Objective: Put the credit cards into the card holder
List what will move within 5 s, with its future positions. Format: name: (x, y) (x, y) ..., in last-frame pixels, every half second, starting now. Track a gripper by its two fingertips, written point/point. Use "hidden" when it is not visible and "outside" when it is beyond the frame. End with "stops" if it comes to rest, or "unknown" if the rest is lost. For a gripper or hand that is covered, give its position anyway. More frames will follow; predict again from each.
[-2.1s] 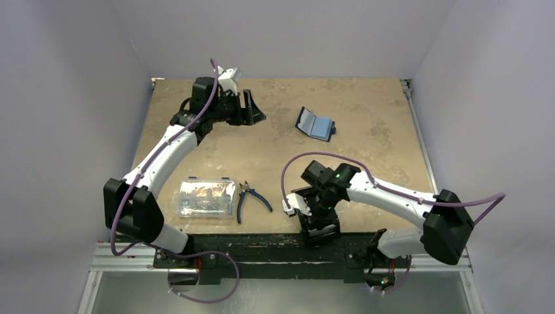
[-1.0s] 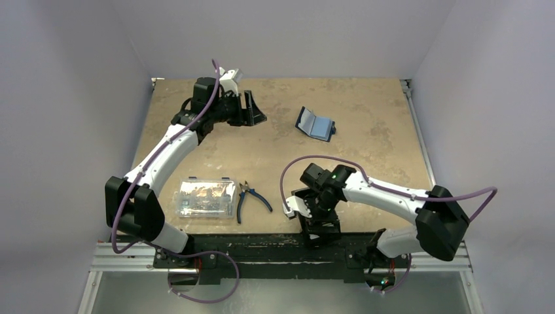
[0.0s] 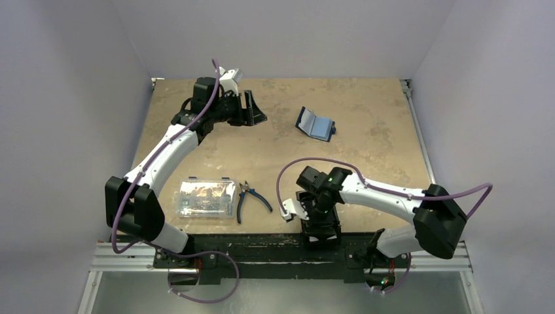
black card box: (318, 219) (318, 219) (318, 219) (318, 218) (311, 212) (301, 203) stops
robot's right gripper: (320, 240)/(314, 222) (319, 220)/(317, 202) (316, 205)/(315, 200) (310, 203)/(310, 201) (306, 196)/(306, 195) (302, 183)/(303, 181) (302, 204)/(302, 180) (306, 224)/(301, 202) (305, 226)/(300, 205) (303, 223)/(300, 209) (303, 227)/(298, 205)

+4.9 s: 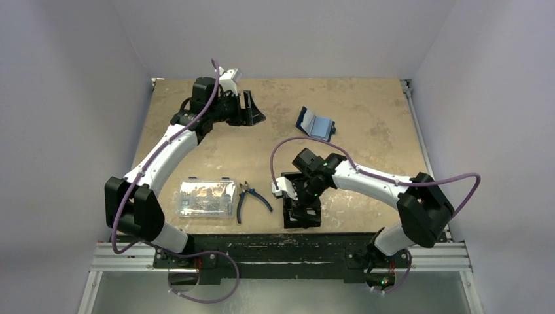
orange credit card: hidden hidden hidden hidden hidden (302, 210) (299, 203) (297, 196) (298, 185) (297, 169) (287, 161)
robot's left gripper: (249, 116)/(264, 117) (249, 116)/(264, 117) (250, 116)/(264, 117) (250, 116)/(264, 117) (250, 116)/(264, 117) (250, 116)/(264, 117) (247, 116)/(262, 116) (247, 118)/(262, 118) (253, 140)/(265, 137) (272, 164)/(278, 159) (279, 155)/(281, 148)
robot's right gripper: (303, 226)/(299, 204) (302, 227)/(298, 208) (301, 224)/(298, 210) (299, 220)/(298, 215) (298, 215)/(298, 215) (302, 209)/(302, 209) (299, 200)/(299, 200) (300, 185)/(300, 185) (304, 191)/(304, 191) (303, 165)/(303, 165) (294, 159)/(294, 159)

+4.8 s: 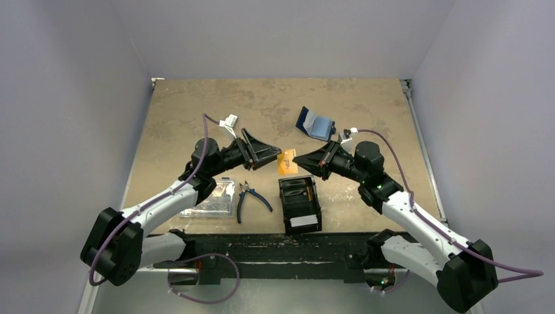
orange credit card: (287, 161) (287, 159) (288, 156) (290, 152) (297, 140) (305, 122) (323, 130) (320, 126) (318, 120) (313, 119) (308, 118)
robot's left gripper: (276, 156)/(280, 149) (283, 157)/(284, 152) (283, 157)/(284, 155) (284, 158)/(284, 155) (291, 131)/(292, 131) (300, 128)/(301, 128) (317, 134)/(318, 135) (315, 131)/(316, 131) (313, 126)/(314, 126) (309, 124)/(310, 124) (305, 121)/(306, 121)
robot's right gripper: (294, 159)/(294, 159) (294, 156)/(294, 156) (295, 154)/(295, 154) (297, 150)/(297, 150) (313, 128)/(319, 140) (318, 118)/(330, 124) (330, 126)/(332, 128) (335, 123)/(337, 126) (330, 122)/(331, 123) (322, 124)/(324, 125) (324, 126)/(324, 126)

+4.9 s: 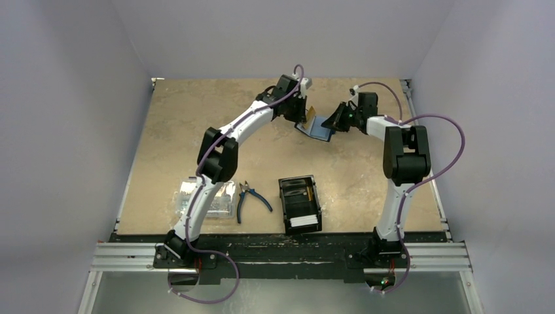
orange credit card: (309, 117) (306, 122) (305, 122) (306, 121) (306, 122) (305, 124) stops
robot's left gripper: (304, 121)/(306, 121) (304, 125)/(304, 125) (302, 126)/(302, 126) (304, 124)/(305, 124) (304, 126)/(305, 126) (303, 128)/(304, 127) (301, 131)/(301, 130) stops

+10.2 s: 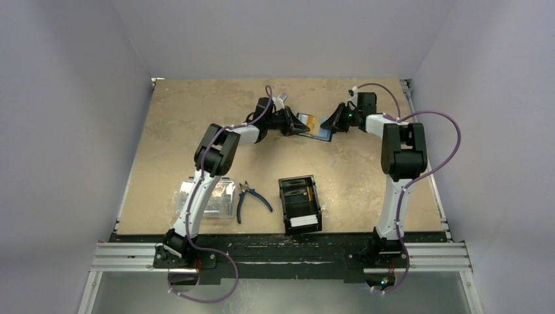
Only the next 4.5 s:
robot's left gripper: (308, 130)/(309, 129) (311, 130)/(312, 129) (315, 129)/(316, 129) (312, 130)/(318, 128) (311, 127)/(325, 126) (315, 130)/(326, 134) (312, 129)/(324, 129) (321, 120)/(323, 120) (314, 127)/(315, 127) (314, 127)/(315, 127)

